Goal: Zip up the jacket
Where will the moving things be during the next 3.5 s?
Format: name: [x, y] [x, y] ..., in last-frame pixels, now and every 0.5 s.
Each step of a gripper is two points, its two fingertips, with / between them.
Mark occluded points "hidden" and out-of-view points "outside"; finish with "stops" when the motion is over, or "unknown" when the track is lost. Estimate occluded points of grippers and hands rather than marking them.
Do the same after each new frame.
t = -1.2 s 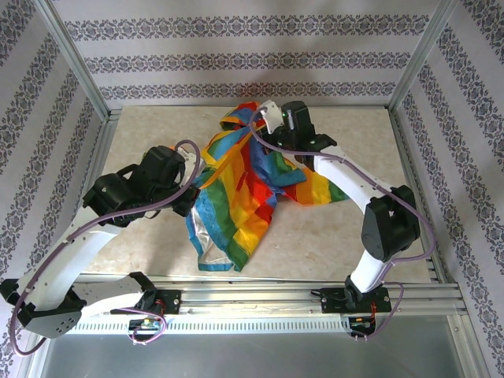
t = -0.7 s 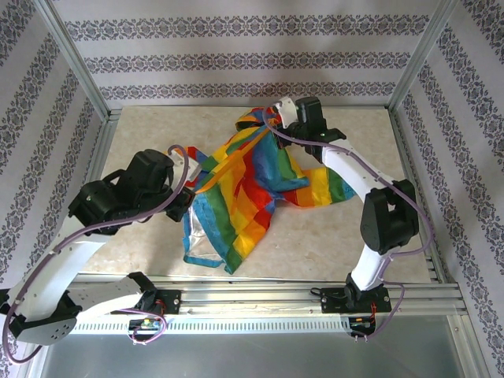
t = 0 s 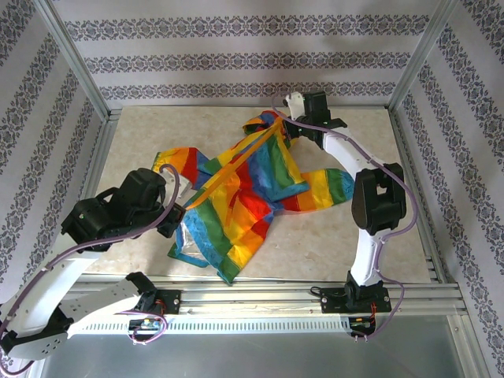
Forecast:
robot's left gripper: [182, 211]/[182, 211] [184, 204]/[184, 204] [184, 204]/[186, 205] [161, 194]/[181, 202] [122, 164]/[160, 172] [140, 178]/[174, 186] [143, 185]/[173, 188] [150, 182]/[178, 184]
robot's right gripper: [287, 123]/[287, 123] [293, 120]/[293, 120] [301, 123]/[308, 121] [319, 118]/[335, 115] [331, 134]/[361, 132] [332, 177]/[361, 178] [331, 177]/[359, 178] [325, 177]/[352, 177]

